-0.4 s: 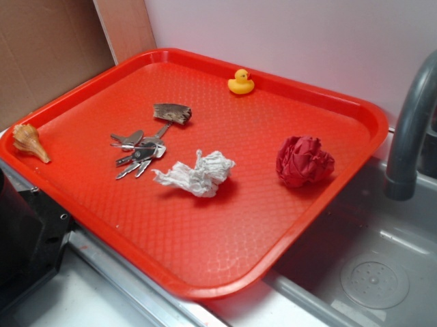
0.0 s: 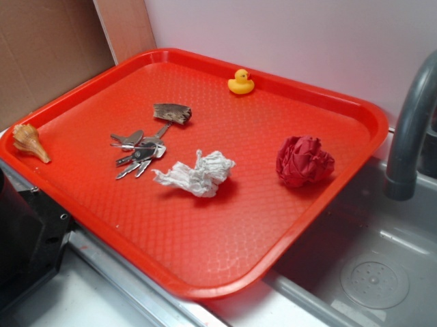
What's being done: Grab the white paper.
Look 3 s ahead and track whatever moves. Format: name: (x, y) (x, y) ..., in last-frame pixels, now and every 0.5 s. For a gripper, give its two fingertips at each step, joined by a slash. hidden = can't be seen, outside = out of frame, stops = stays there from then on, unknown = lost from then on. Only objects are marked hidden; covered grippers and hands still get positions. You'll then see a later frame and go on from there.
crumpled white paper: (198, 174) (198, 174) (198, 174) (200, 177) (194, 159) (166, 99) (142, 71)
robot's right gripper: outside (119, 57)/(129, 82) (198, 133)/(205, 169) (204, 177)/(208, 207) (201, 175)/(204, 190) (166, 112)/(168, 121) (99, 61)/(107, 68)

